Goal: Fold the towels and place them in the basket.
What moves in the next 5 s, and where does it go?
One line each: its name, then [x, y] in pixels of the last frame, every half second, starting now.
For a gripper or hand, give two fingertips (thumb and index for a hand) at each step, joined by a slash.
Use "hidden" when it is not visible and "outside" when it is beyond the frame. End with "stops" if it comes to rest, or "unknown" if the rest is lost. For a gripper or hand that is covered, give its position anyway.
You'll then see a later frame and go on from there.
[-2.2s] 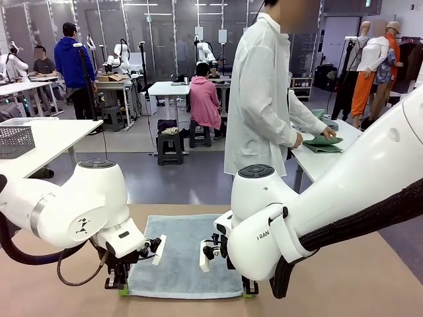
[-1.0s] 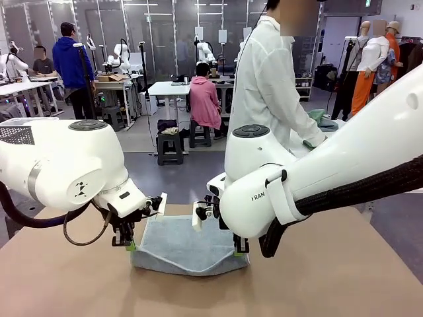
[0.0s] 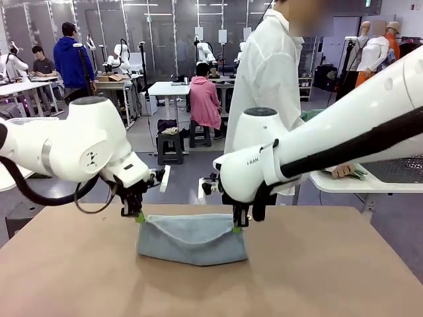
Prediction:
light blue towel: [192, 240] [192, 230] [192, 223] [192, 224] [192, 225] [193, 227] stops
green towel: [313, 117] hidden hidden hidden hidden [309, 87] hidden hidden hidden [295, 117] [297, 117]
hand on the left: [351, 169]/[354, 174] [342, 173]/[343, 180] [278, 179]/[266, 182] [283, 174]/[272, 179] [285, 171]/[275, 177] [283, 170]/[274, 175] outside outside outside outside [317, 83]/[319, 86]
robot's left gripper: [140, 219]/[141, 218] [146, 199]/[146, 199] [144, 194]/[144, 193] [145, 198]/[145, 198] [145, 201]/[145, 200] [145, 205]/[145, 199] [142, 197]/[141, 186] [119, 172]/[122, 160] [93, 178]/[99, 166] [96, 188]/[102, 177] [94, 188]/[101, 177]
robot's right gripper: [235, 229]/[235, 230] [230, 202]/[230, 202] [232, 194]/[232, 194] [236, 198]/[236, 199] [236, 201]/[236, 202] [236, 198]/[235, 205] [236, 183]/[235, 197] [249, 164]/[247, 179] [288, 179]/[274, 190] [292, 201]/[270, 199] [279, 202]/[257, 190]

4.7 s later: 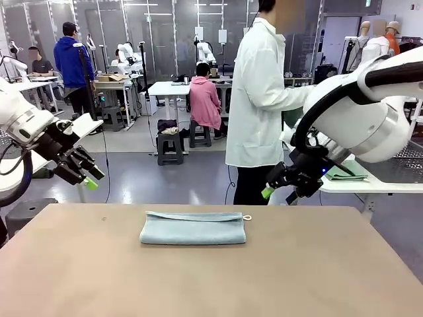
hand on the left: outside [317, 83]/[319, 86] [311, 84]/[316, 87] outside outside [339, 100]/[342, 106] outside outside outside outside outside
robot's right gripper: [286, 203]/[264, 195] [275, 202]/[254, 189] [277, 201]/[255, 189] [268, 213]/[246, 204] [256, 226]/[232, 219] [252, 226]/[229, 219] [251, 229]/[228, 223] [249, 228]/[229, 223] [247, 228]/[229, 224] [243, 230]/[231, 228] [237, 229]/[236, 229]

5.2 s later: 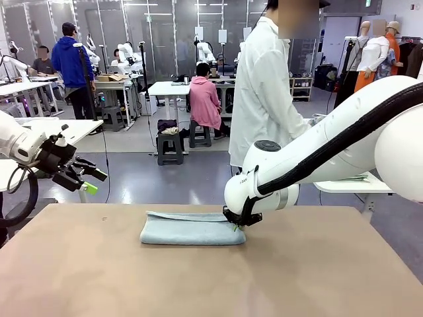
light blue towel: [193, 228] [199, 228] [204, 227] [209, 224] [202, 223] [192, 224] [190, 226] stops
green towel: hidden [311, 129] hidden hidden hidden hidden hidden hidden [334, 151] [342, 166] [344, 165]
hand on the left: outside [297, 139]/[297, 145] outside outside outside outside outside outside [360, 149]/[357, 155] [362, 169]/[358, 176] [299, 180]/[293, 186]
robot's right gripper: [237, 230]/[236, 229] [239, 229]/[238, 229] [254, 222]/[253, 221] [247, 200]/[246, 200] [223, 196]/[221, 196] [183, 206]/[182, 206] [177, 212]/[173, 213] [184, 214]/[167, 215] [194, 201]/[172, 198] [228, 205]/[206, 200] [231, 205]/[209, 200]

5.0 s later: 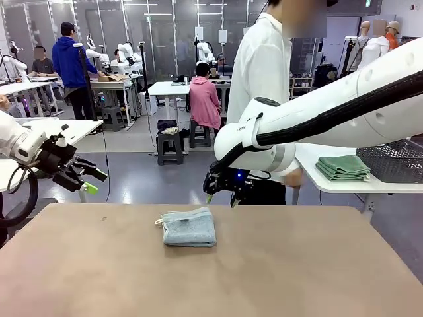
light blue towel: [189, 228] [189, 228] [189, 228] [189, 228] [189, 228] [189, 228] [189, 228] [190, 228] [190, 228] [211, 225] [276, 220]
light blue towel with white label: hidden hidden hidden hidden hidden hidden [301, 103] [290, 116] [279, 129] [266, 137] [239, 147]
hand on the left: [299, 180]/[293, 186] [284, 178]/[276, 182] [288, 174]/[281, 178] outside outside outside outside outside [279, 130]/[279, 137] [259, 139]/[256, 147] [232, 146]/[229, 154]
hand on the right: outside outside outside outside outside outside [297, 87]/[302, 87] [288, 100]/[292, 104] [280, 114]/[282, 121] [275, 122]/[274, 128] [249, 131]/[247, 138]
robot's right gripper: [231, 205]/[209, 200] [231, 205]/[209, 200] [228, 211]/[206, 206] [223, 233]/[201, 227] [220, 234]/[199, 228] [218, 230]/[197, 224] [211, 231]/[202, 228] [208, 230]/[206, 229] [208, 229]/[207, 228] [222, 227]/[220, 226] [297, 220]/[295, 220]

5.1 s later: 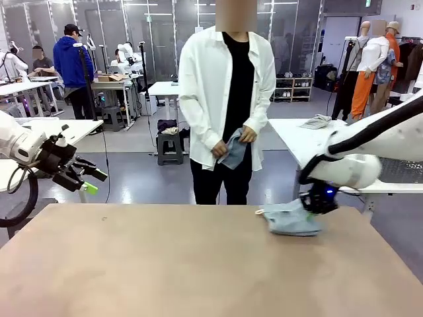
light blue towel: [291, 219] [328, 219] stops
light blue towel with white label: [233, 149] [208, 153] [212, 162] [224, 165] [226, 167] [218, 167] [200, 168] [191, 170] [195, 169] [191, 200] [181, 279]
hand on the left: [226, 147]/[224, 155] [198, 149]/[198, 157] [204, 153]/[203, 160] [220, 153]/[218, 161] [221, 158]/[219, 165] [213, 156]/[211, 163] [190, 158]/[188, 165] [172, 162]/[170, 168] [151, 136]/[149, 144] [137, 140]/[133, 152] [152, 230]/[148, 243]
hand on the right: [243, 133]/[240, 140] [216, 134]/[213, 143] [225, 155]/[224, 164] [239, 162]/[237, 170] [242, 167]/[241, 176] [237, 170]/[236, 178] [220, 170]/[218, 177] [212, 169]/[210, 175] [231, 135]/[229, 142] [247, 137]/[245, 148] [236, 238]/[238, 251]
robot's right gripper: [310, 219]/[309, 219] [347, 218]/[343, 217] [354, 219]/[339, 215] [366, 198]/[343, 193] [403, 139]/[374, 134] [413, 125]/[383, 120] stops

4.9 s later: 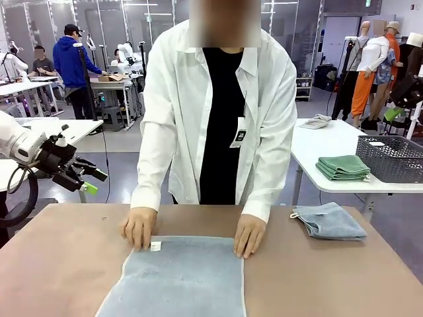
light blue towel with white label: [178, 284] [189, 260] stops
light grey towel: [317, 122] [317, 122] [317, 122] [317, 122] [317, 122] hidden hidden hidden hidden [293, 127] [296, 126]
hand on the left: [151, 234]/[147, 248] [153, 213]/[152, 224] [153, 199]/[151, 211] [168, 200]/[165, 210] [185, 199]/[181, 207] [218, 185]/[212, 191] [251, 159]/[245, 165] [255, 157]/[249, 162] outside [303, 106]/[305, 112] [309, 101]/[312, 106]
hand on the right: [237, 243]/[238, 256] [235, 217]/[237, 228] [237, 200]/[249, 209] [242, 179]/[250, 187] [251, 158]/[256, 164] [268, 139]/[274, 142] outside outside outside [301, 97]/[307, 98] [304, 95]/[311, 95]
robot's left gripper: [96, 192]/[106, 179] [96, 192]/[106, 179] [96, 192]/[106, 179] [96, 189]/[105, 175] [103, 182]/[112, 161] [105, 209]/[118, 184] [97, 215]/[110, 190] [99, 215]/[112, 190] [113, 233]/[125, 205] [116, 271]/[127, 239] [119, 286]/[131, 255]
robot's right gripper: [415, 125]/[385, 120] [415, 125]/[385, 120] [415, 125]/[385, 120] [409, 123]/[380, 119] [332, 112]/[314, 121] [276, 167]/[275, 193] [285, 191]/[287, 221] [284, 190]/[286, 220] [268, 222]/[273, 255] [250, 262]/[252, 295] [241, 269]/[242, 302]

